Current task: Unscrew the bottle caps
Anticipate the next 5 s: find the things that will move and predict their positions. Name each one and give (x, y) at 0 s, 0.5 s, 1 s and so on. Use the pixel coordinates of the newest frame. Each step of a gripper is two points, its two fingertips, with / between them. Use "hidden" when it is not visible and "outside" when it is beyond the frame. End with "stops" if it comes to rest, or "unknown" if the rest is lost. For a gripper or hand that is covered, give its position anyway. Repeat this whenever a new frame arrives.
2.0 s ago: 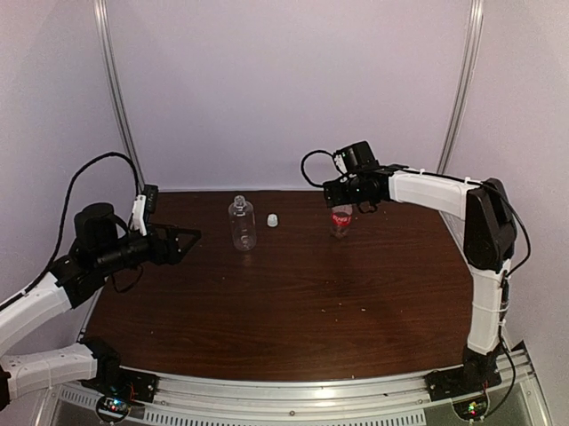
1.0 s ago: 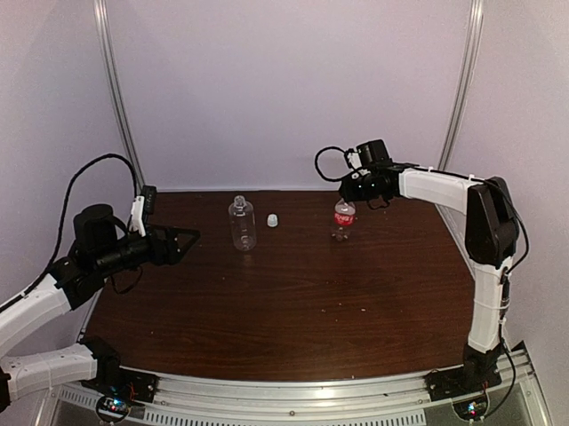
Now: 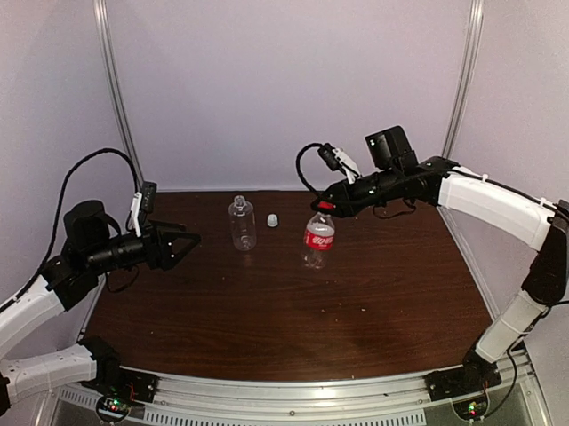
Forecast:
clear cola bottle with red label: (318, 238) (302, 251) (287, 259) (276, 265) (271, 266) (267, 259) (265, 255) (264, 254) (262, 254) (262, 254) (260, 265)
red bottle cap: (325, 205) (310, 213) (296, 216) (285, 222) (280, 224) (273, 217) (270, 216) (269, 215) (268, 215) (267, 214) (265, 224)
robot's left gripper: (185, 229)/(199, 238) (223, 246)/(235, 263) (248, 250)/(256, 270) (273, 256)/(276, 276) (279, 262)/(280, 274) (274, 251)/(277, 264) (270, 250)/(277, 261) (268, 249)/(276, 260) stops
robot's right gripper: (313, 207)/(319, 204) (294, 217)/(297, 214) (282, 221)/(284, 218) (266, 231)/(268, 229) (264, 228)/(266, 225) (263, 220)/(271, 214) (262, 201)/(277, 198) (260, 210)/(272, 210) (259, 211)/(266, 211) (258, 213)/(263, 213) (258, 218)/(262, 216)

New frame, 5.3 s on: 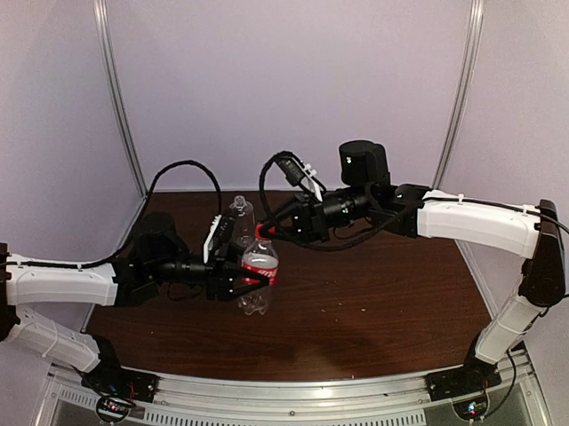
clear cola bottle with red label: (259, 272) (255, 284) (255, 267) (257, 255) (258, 252) (258, 252) (257, 260) (256, 274) (255, 274) (256, 265) (257, 260)
red bottle cap: (264, 231) (263, 242) (260, 225) (261, 215) (263, 212) (264, 212) (263, 220) (261, 233) (260, 234) (261, 225) (261, 220)
robot's left gripper: (268, 265)/(268, 280) (268, 281)/(259, 297) (265, 258)/(263, 274) (262, 248)/(268, 261) (262, 246)/(271, 258) (262, 246)/(271, 258) (261, 247)/(270, 260) (267, 266)/(265, 284) (266, 265)/(264, 284) (262, 256)/(267, 272) (261, 250)/(268, 264)
robot's right gripper: (260, 235)/(259, 230) (265, 248)/(258, 241) (266, 221)/(261, 207) (261, 201)/(277, 194) (256, 213)/(269, 211) (256, 213)/(262, 212) (256, 216)/(261, 213) (262, 239)/(258, 232) (263, 242)/(257, 230) (262, 213)/(270, 200) (255, 206)/(275, 200)

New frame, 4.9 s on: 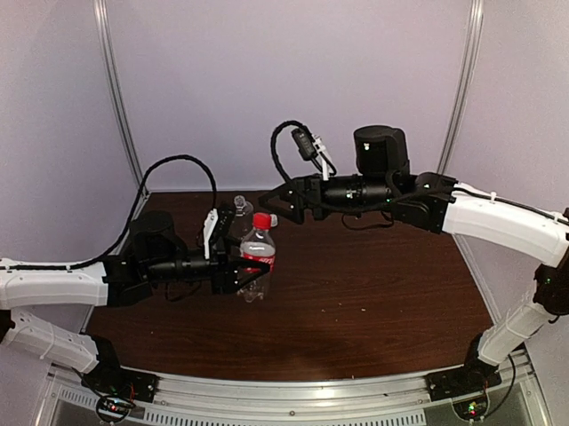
clear cola bottle with red label: (257, 260) (256, 258) (256, 258) (255, 258) (254, 268) (252, 274) (252, 266) (252, 257) (249, 255) stops
red bottle cap: (261, 220) (261, 218) (261, 218) (261, 218) (259, 227) (256, 231) (254, 224) (255, 217) (254, 215) stops
robot's left gripper: (261, 252)/(268, 266) (259, 250)/(267, 264) (259, 251)/(267, 265) (258, 251)/(267, 264) (262, 255)/(266, 271) (265, 268)/(259, 288) (261, 257)/(262, 275) (256, 249)/(263, 264) (252, 247)/(261, 261) stops
robot's right gripper: (259, 202)/(278, 196) (251, 217)/(266, 213) (251, 221)/(259, 219) (252, 221)/(258, 218) (252, 228)/(254, 222) (255, 242)/(249, 234) (253, 233)/(250, 217) (251, 210)/(268, 200) (243, 211)/(262, 205) (244, 216)/(255, 213) (245, 216)/(251, 214)

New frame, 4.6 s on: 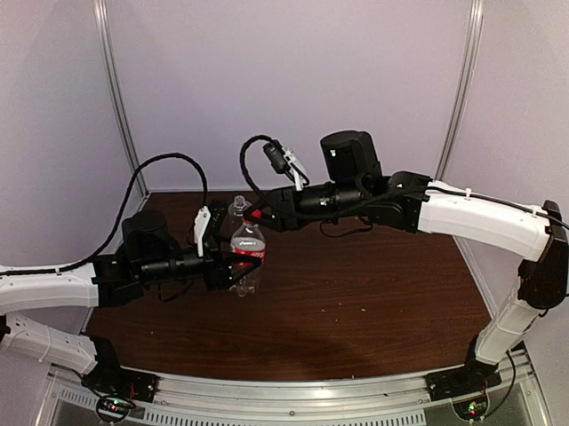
clear cola bottle with red label: (247, 254) (246, 257) (244, 265) (245, 279) (246, 269) (247, 262) (247, 259) (246, 256) (244, 255) (243, 267) (243, 278)
red bottle cap: (252, 214) (250, 216) (249, 224) (249, 237) (250, 228) (252, 223) (252, 219) (250, 215) (249, 215) (246, 226) (246, 238)
robot's left gripper: (250, 247)/(259, 261) (249, 247)/(258, 261) (255, 262)/(255, 281) (257, 271)/(252, 291) (255, 258)/(257, 277) (254, 254)/(259, 271) (251, 248)/(258, 264) (249, 247)/(258, 262) (247, 246)/(256, 261) (251, 256)/(254, 275) (257, 275)/(250, 295)
robot's right gripper: (244, 216)/(253, 213) (244, 216)/(251, 214) (249, 235)/(247, 228) (252, 242)/(247, 234) (253, 237)/(251, 219) (247, 206)/(262, 194) (238, 212)/(256, 204) (240, 216)/(251, 211) (241, 217)/(248, 213) (241, 231)/(243, 224) (248, 249)/(242, 240)

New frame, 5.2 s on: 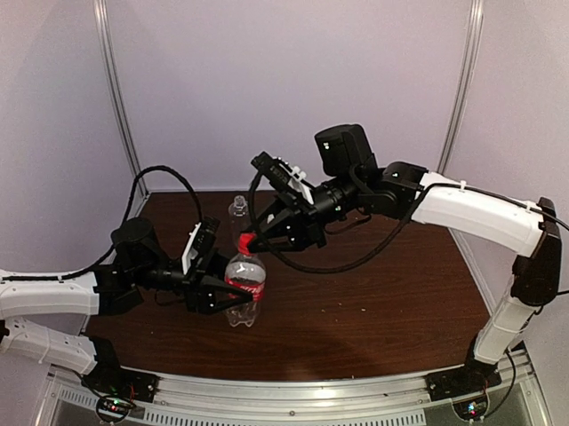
clear cola bottle with red label: (244, 282) (245, 274) (248, 259) (250, 252) (250, 252) (250, 252) (247, 259) (246, 279) (245, 276) (246, 261) (248, 253)
red bottle cap: (247, 241) (249, 233) (251, 218) (254, 212) (254, 212) (254, 212) (252, 219) (252, 238) (251, 236) (251, 221) (252, 213)
robot's left gripper: (257, 275)/(252, 295) (257, 265)/(255, 285) (253, 245)/(259, 261) (254, 244)/(262, 259) (254, 244)/(262, 259) (253, 245)/(262, 259) (253, 249)/(259, 266) (258, 278)/(251, 298) (257, 269)/(254, 289) (253, 251)/(257, 269) (253, 244)/(260, 260)
robot's right gripper: (249, 247)/(245, 238) (251, 243)/(251, 223) (256, 202)/(272, 191) (245, 210)/(265, 203) (244, 212)/(256, 208) (245, 213)/(252, 210) (243, 220)/(247, 214) (251, 250)/(246, 241) (254, 245)/(250, 224) (256, 215)/(268, 199) (248, 198)/(269, 190)

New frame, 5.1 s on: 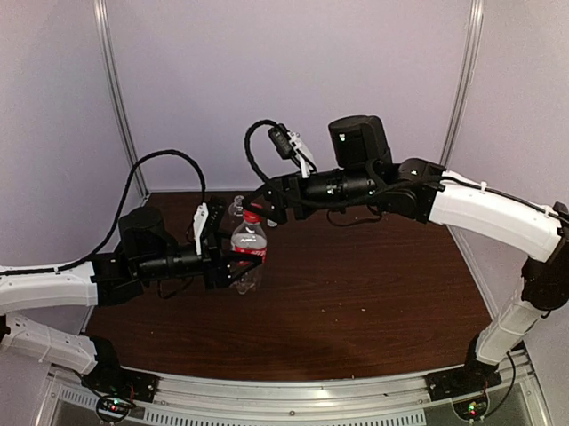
clear cola bottle with red label: (248, 251) (247, 251) (247, 252) (244, 272) (244, 275) (246, 274) (247, 261) (247, 252) stops
red bottle cap: (252, 211) (252, 211) (252, 212) (250, 232) (250, 235) (251, 233) (251, 220) (251, 212) stops
robot's left gripper: (252, 243)/(260, 259) (251, 244)/(259, 259) (250, 244)/(259, 259) (256, 266)/(254, 286) (257, 272)/(253, 292) (257, 268)/(254, 288) (255, 252)/(256, 271) (252, 244)/(259, 260) stops
robot's right gripper: (243, 205)/(264, 197) (243, 214)/(253, 210) (244, 214)/(250, 210) (247, 239)/(245, 230) (248, 244)/(245, 235) (252, 246)/(249, 229) (255, 221)/(264, 206) (246, 203)/(265, 195) (243, 207)/(255, 203) (243, 209)/(251, 206) (242, 210)/(249, 206)

